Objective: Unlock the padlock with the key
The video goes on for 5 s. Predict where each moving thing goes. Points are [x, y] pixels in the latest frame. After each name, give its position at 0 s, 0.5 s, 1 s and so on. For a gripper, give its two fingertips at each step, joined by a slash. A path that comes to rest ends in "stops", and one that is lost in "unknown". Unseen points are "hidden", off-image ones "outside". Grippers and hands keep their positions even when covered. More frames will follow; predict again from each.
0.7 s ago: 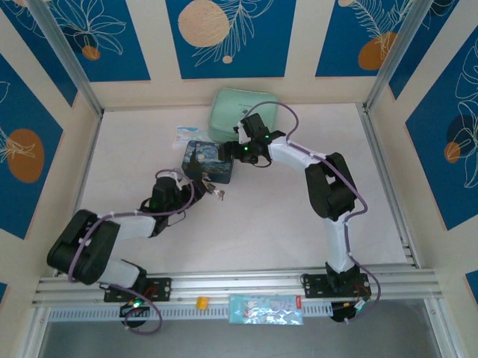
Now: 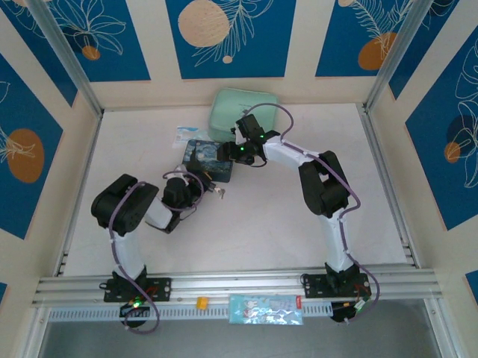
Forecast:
small black padlock: [210, 185] [209, 185] [208, 185] [210, 184] [211, 182] [212, 181] [213, 180] [212, 180] [210, 181] [205, 179] [201, 181]
silver keys on a ring: [220, 192] [220, 191] [220, 191] [221, 190] [222, 190] [223, 189] [223, 189] [223, 189] [221, 188] [216, 186] [211, 188]
robot's left gripper: [205, 181]/[209, 176] [205, 180]/[207, 177] [202, 180]/[203, 179] [200, 180]/[204, 175] [205, 175]/[209, 170] [207, 176]/[211, 170] [207, 175]/[210, 171] [209, 177]/[210, 175] [208, 176]/[208, 176] [199, 176]/[199, 176] [193, 175]/[193, 175]

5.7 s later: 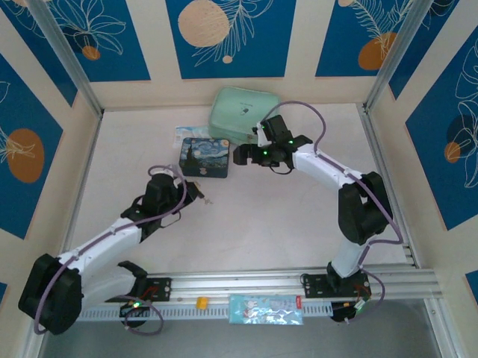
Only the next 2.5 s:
small black padlock: [199, 192] [202, 220] stops
silver keys on a ring: [208, 201] [204, 233] stops
robot's left gripper: [197, 187]/[197, 187] [201, 215]/[201, 215] [189, 209]/[205, 203] [137, 178]/[163, 168] [130, 173]/[156, 169] [135, 176]/[161, 174]
robot's right gripper: [238, 159]/[261, 159] [258, 161]/[281, 163] [288, 157]/[312, 161] [308, 162]/[332, 167] [306, 172]/[330, 174] [306, 166]/[331, 167]

